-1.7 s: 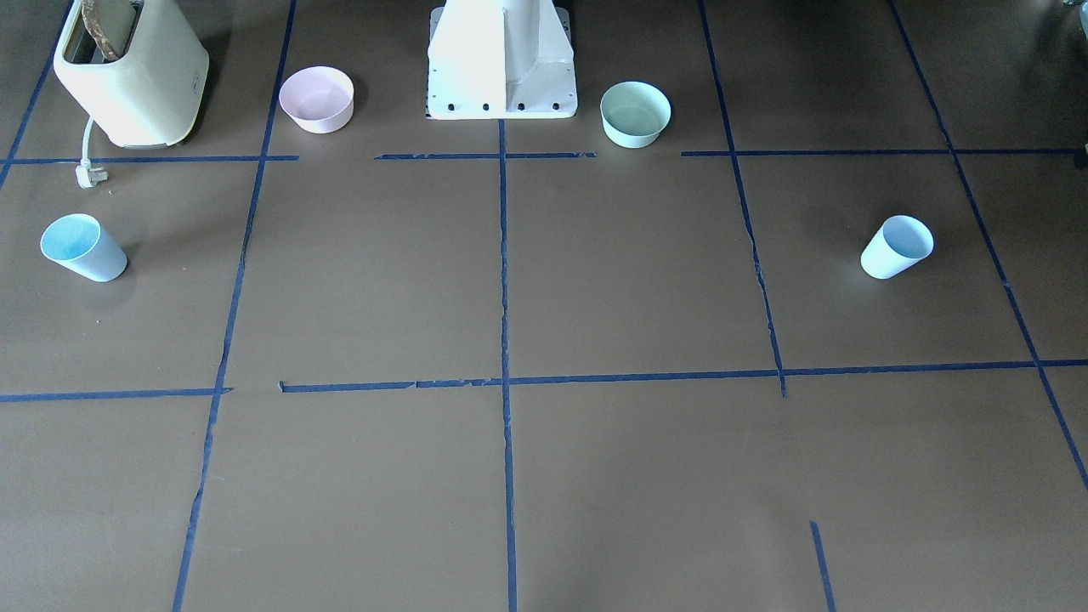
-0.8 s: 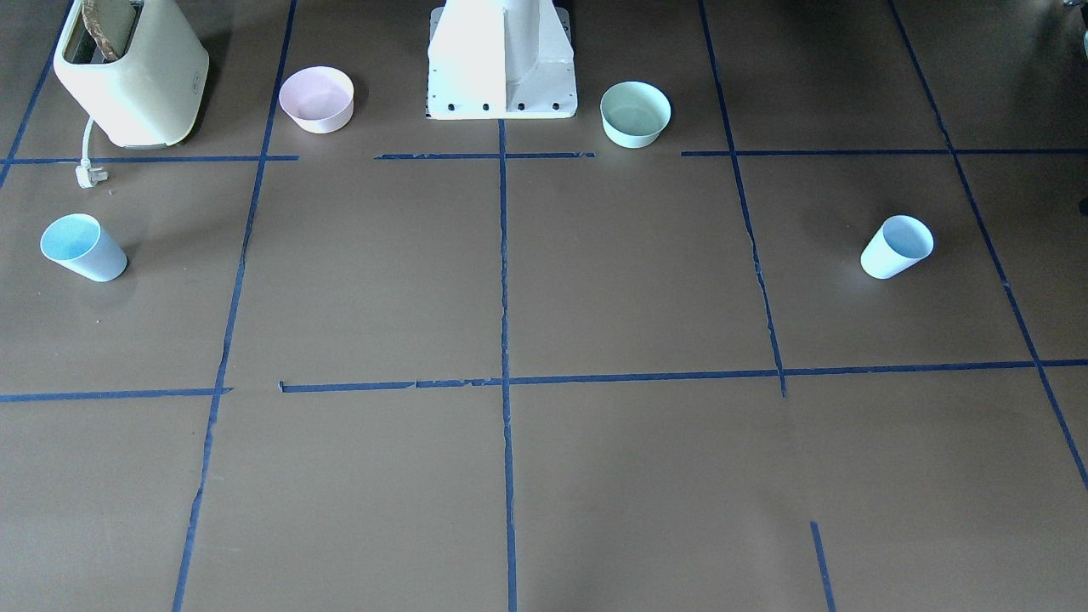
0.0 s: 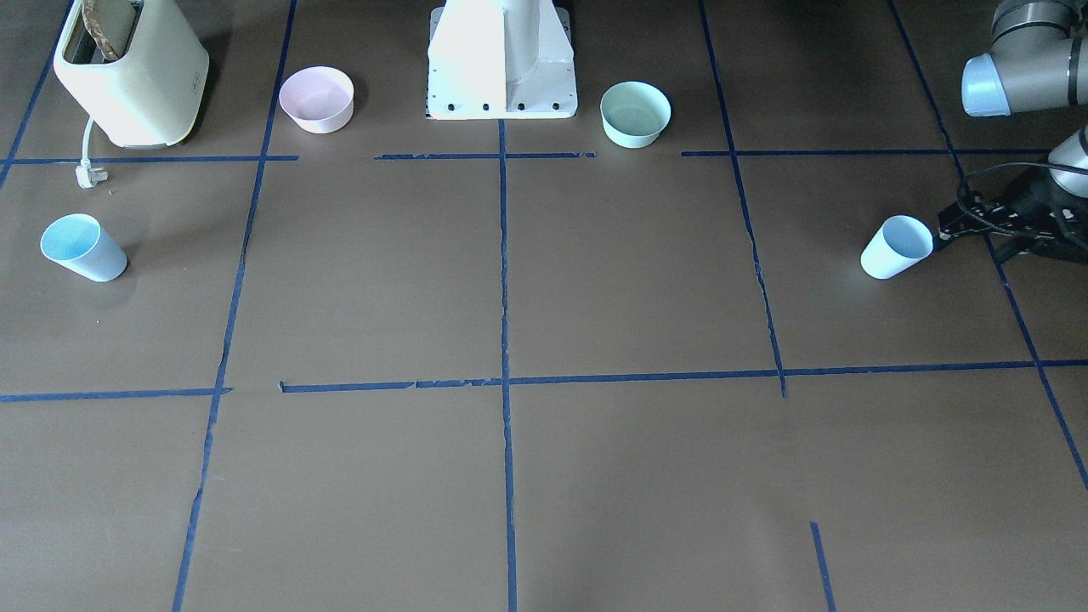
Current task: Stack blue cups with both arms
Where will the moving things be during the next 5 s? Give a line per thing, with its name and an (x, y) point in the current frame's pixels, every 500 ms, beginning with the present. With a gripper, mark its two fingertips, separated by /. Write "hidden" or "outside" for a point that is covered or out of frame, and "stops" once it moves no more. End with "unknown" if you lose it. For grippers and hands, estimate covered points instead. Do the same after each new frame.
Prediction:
light blue cup: (896, 247) (896, 247) (896, 247) (887, 247) (870, 247) (745, 255) (600, 265) (505, 272) stops
right gripper: (937, 243)/(950, 243) (926, 245)/(941, 247) (915, 247)/(933, 251) (902, 249)/(918, 253) (888, 250)/(897, 252) (759, 258)/(767, 261) (609, 267)/(616, 273) (525, 269)/(533, 275) (569, 257)/(581, 261) (613, 245)/(629, 247) (644, 236)/(663, 236)

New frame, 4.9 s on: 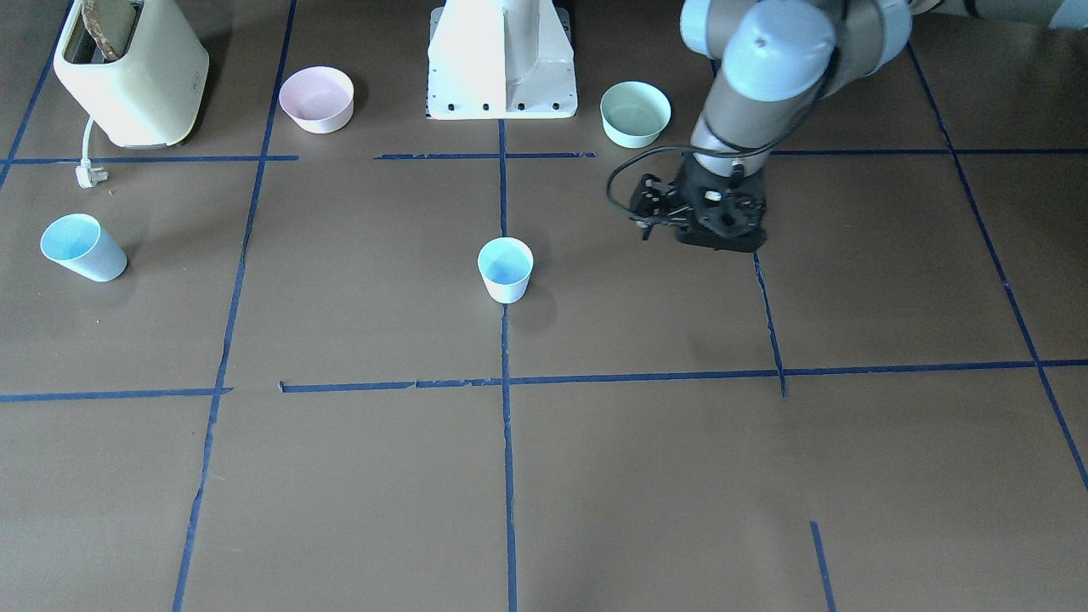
light blue cup: (83, 248) (83, 248) (83, 248) (83, 248) (83, 248) (83, 248) (83, 248) (84, 248) (89, 246) (137, 244) (251, 244)
left gripper: outside outside outside outside outside (37, 238)/(7, 242) (53, 243)/(18, 249) (68, 248)/(30, 255) (70, 250)/(51, 254) (117, 250)/(109, 252) (230, 247)/(223, 248)

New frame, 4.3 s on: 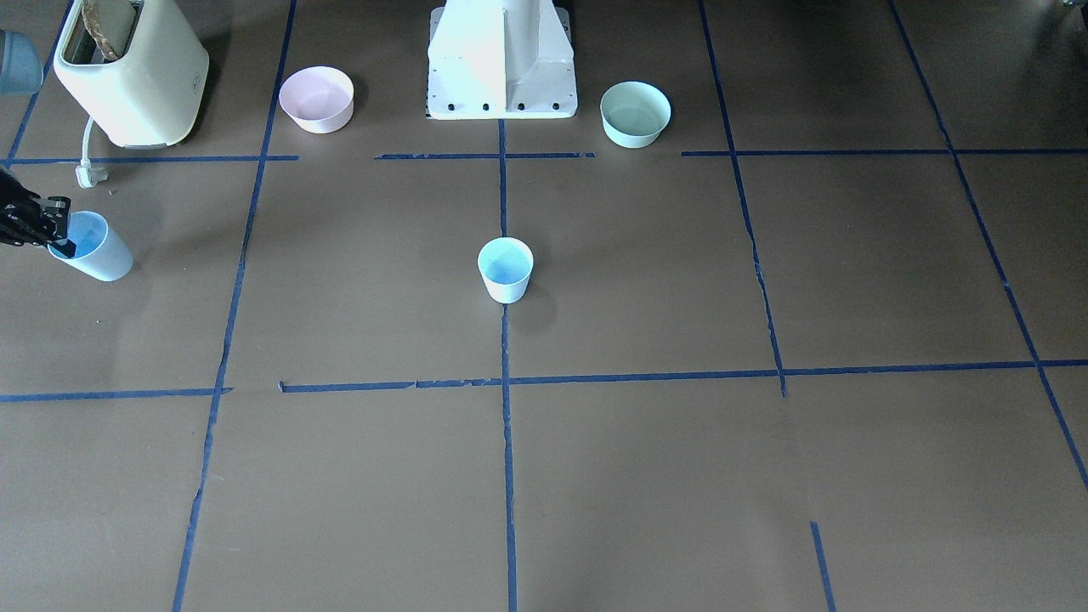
light blue cup: (92, 245) (205, 244) (319, 243) (499, 242) (504, 261) stops
left gripper: (71, 252)/(63, 253) (185, 249)/(177, 249) (298, 245)/(291, 246) (481, 233)/(471, 233) (488, 237)/(471, 236) (425, 255)/(407, 253) (362, 272)/(345, 269) outside outside outside outside

